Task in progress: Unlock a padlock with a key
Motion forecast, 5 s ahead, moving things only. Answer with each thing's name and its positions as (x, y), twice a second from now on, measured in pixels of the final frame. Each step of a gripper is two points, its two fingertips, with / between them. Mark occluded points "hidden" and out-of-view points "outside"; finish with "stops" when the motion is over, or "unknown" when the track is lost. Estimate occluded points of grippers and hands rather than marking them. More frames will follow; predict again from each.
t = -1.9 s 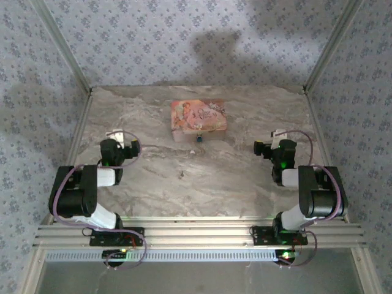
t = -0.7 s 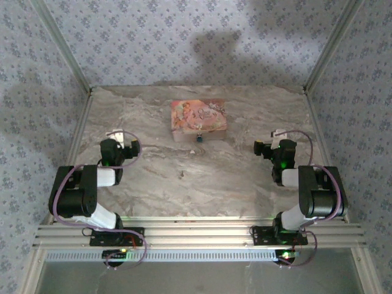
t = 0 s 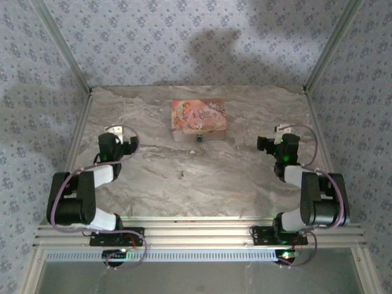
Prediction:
pink illustrated box: (199, 120) (199, 120) (200, 120) (204, 119) stops
robot's left gripper: (114, 137)/(134, 136) (150, 119)/(162, 117) (171, 127)/(178, 125) (179, 124)/(185, 122) (171, 124)/(180, 122) (170, 168)/(177, 168) (179, 172)/(183, 173) (181, 175)/(186, 176) stops
robot's right gripper: (262, 137)/(283, 138) (240, 118)/(257, 121) (222, 118)/(234, 121) (222, 125)/(231, 128) (223, 123)/(236, 128) (211, 158)/(225, 160) (210, 163)/(225, 164) (211, 164)/(225, 166) (211, 164)/(225, 166) (214, 164)/(228, 167) (222, 158)/(232, 163)

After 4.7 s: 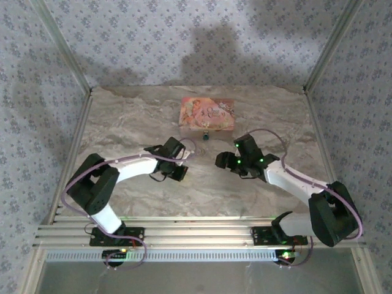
small silver key: hidden hidden hidden (192, 156) (192, 154) (192, 154) (191, 153) (194, 152) (199, 145) (201, 127) (194, 128)
robot's left gripper: (184, 175)/(184, 175) (185, 172)/(185, 172) (191, 161)/(191, 161) (196, 156)/(196, 156) (194, 156)/(194, 156) (194, 159)/(194, 159) (193, 159)/(193, 159) (192, 159)/(192, 159) (180, 144)/(184, 152) (181, 127)/(184, 130) (191, 126)/(192, 127)
robot's right gripper: (217, 163)/(230, 167) (223, 155)/(231, 160) (211, 137)/(219, 141) (198, 143)/(203, 142) (195, 147)/(199, 145) (192, 150)/(195, 146) (191, 153)/(193, 150) (191, 151)/(191, 151) (202, 136)/(202, 136) (200, 120)/(200, 120) (193, 123)/(193, 123)

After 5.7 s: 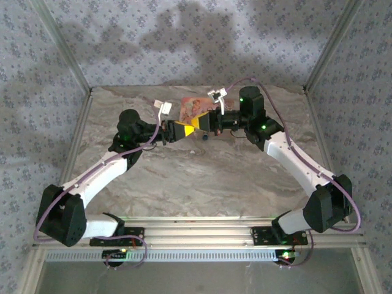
small silver key: (194, 129) (192, 132) (192, 142) (193, 140) (193, 138) (193, 137) (193, 137) (193, 136) (190, 136) (186, 138) (175, 150)
robot's left gripper: (193, 129)/(193, 129) (191, 132)/(191, 132) (190, 143)/(190, 143) (192, 141)/(192, 141) (190, 139)/(191, 141) (189, 135)/(190, 136) (192, 135)/(192, 136) (192, 136)/(192, 136) (192, 137)/(192, 137) (184, 138)/(184, 138) (172, 155)/(172, 155)
robot's right gripper: (192, 123)/(192, 123) (199, 129)/(202, 126) (193, 139)/(196, 137) (193, 139)/(194, 138) (196, 136)/(196, 136) (195, 132)/(195, 132) (194, 133)/(194, 133) (194, 133)/(194, 133) (193, 132)/(193, 132) (193, 131)/(199, 130) (198, 139)/(207, 139)

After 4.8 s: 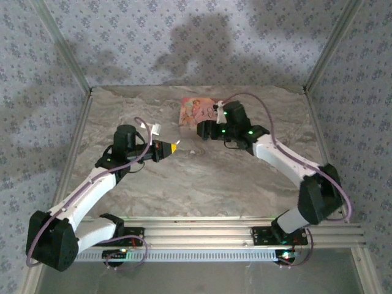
pink illustrated box: (207, 118) (207, 118) (207, 118) (207, 117) (206, 117) (205, 121) (201, 127) (198, 130) (195, 132) stops
small blue padlock: (206, 135) hidden hidden hidden hidden hidden hidden hidden (193, 142) stops
small silver key: (178, 143) (170, 159) (169, 162) (170, 162) (170, 162) (173, 163) (182, 162) (188, 156) (186, 153) (187, 153) (189, 151)
robot's left gripper: (176, 146)/(176, 146) (170, 159)/(170, 159) (169, 162)/(169, 162) (169, 162)/(169, 162) (169, 164)/(169, 164) (172, 167)/(172, 167) (182, 167)/(182, 167) (188, 158)/(188, 158) (185, 154)/(185, 154) (186, 154)/(186, 154) (188, 152)/(188, 152)
robot's right gripper: (197, 130)/(207, 130) (200, 137)/(209, 138) (202, 138)/(210, 139) (201, 137)/(209, 137) (203, 136)/(206, 136) (201, 142)/(204, 142) (196, 146)/(199, 147) (196, 144)/(199, 145) (193, 145)/(196, 146) (193, 142)/(195, 143) (192, 142)/(195, 143)

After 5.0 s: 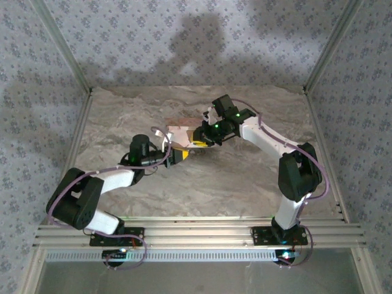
small silver key: (189, 151) (190, 147) (190, 146) (189, 146) (190, 146) (190, 147) (190, 148) (187, 148) (184, 148) (180, 156) (175, 165)
robot's left gripper: (188, 152)/(188, 152) (189, 149)/(189, 149) (189, 148)/(189, 148) (188, 148)/(188, 148) (190, 149)/(190, 149) (192, 150)/(192, 150) (190, 151)/(190, 151) (189, 150)/(189, 150) (184, 151)/(184, 151) (180, 161)/(180, 161) (175, 166)/(175, 166)
robot's right gripper: (192, 142)/(195, 143) (192, 142)/(194, 143) (192, 141)/(194, 143) (193, 142)/(195, 143) (193, 142)/(195, 143) (192, 142)/(194, 143) (192, 143)/(194, 144) (192, 142)/(192, 142) (193, 143)/(193, 143) (201, 160)/(201, 160) (189, 157)/(201, 156)

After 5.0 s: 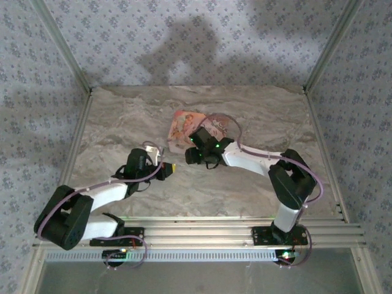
pink illustrated box: (197, 134) (197, 133) (197, 131) (198, 129) (198, 128) (198, 127) (200, 135) (196, 144) (197, 143) stops
small silver key: (175, 165) (173, 167) (170, 171) (170, 170) (169, 171) (169, 171) (170, 173) (175, 171) stops
robot's left gripper: (175, 166)/(175, 166) (172, 169)/(172, 169) (169, 173)/(169, 173) (169, 173)/(169, 173) (169, 174)/(169, 174) (169, 174)/(169, 174) (169, 175)/(169, 175) (174, 173)/(174, 173) (179, 169)/(179, 169) (178, 171)/(178, 171) (175, 173)/(175, 173)
robot's right gripper: (189, 158)/(201, 156) (189, 156)/(199, 155) (188, 153)/(198, 153) (191, 151)/(200, 151) (194, 151)/(202, 151) (198, 151)/(200, 151) (198, 159)/(201, 159) (190, 166)/(193, 166) (189, 161)/(192, 162) (198, 166)/(201, 166) (194, 167)/(206, 166)

